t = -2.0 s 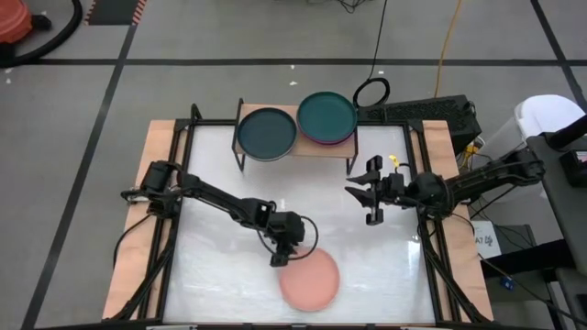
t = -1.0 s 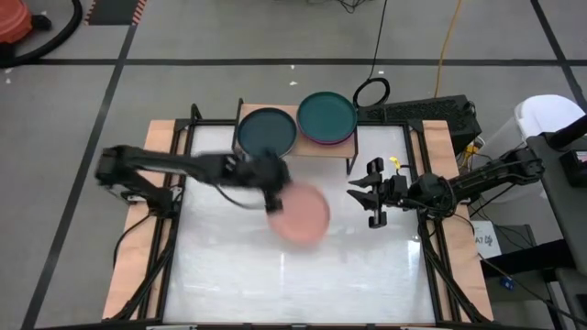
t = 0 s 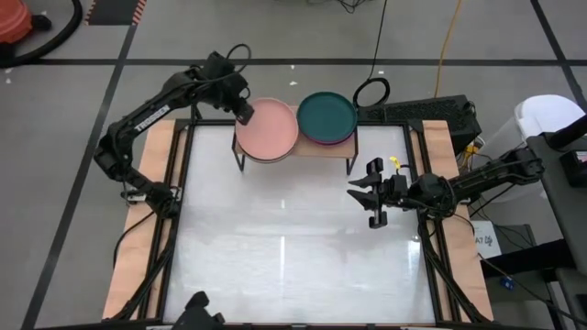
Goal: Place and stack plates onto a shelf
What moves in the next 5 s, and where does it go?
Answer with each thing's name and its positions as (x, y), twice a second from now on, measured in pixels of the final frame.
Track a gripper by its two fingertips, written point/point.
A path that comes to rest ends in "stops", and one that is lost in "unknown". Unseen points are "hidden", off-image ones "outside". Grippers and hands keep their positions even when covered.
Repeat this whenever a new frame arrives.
robot's left gripper: (249, 107)/(250, 108) (246, 106)/(251, 112) (237, 88)/(242, 97) (227, 114)/(232, 123) (229, 132)/(233, 141) (230, 133)/(234, 141) (229, 135)/(233, 144) (230, 148)/(232, 156) (234, 162)/(234, 162) (236, 168)/(236, 168) (236, 168)/(236, 168)
robot's right gripper: (349, 189)/(349, 182) (349, 190)/(348, 182) (345, 193)/(345, 186) (344, 190)/(345, 184) (349, 191)/(350, 185) (361, 186)/(362, 179) (371, 185)/(371, 178) (368, 193)/(369, 187) stops

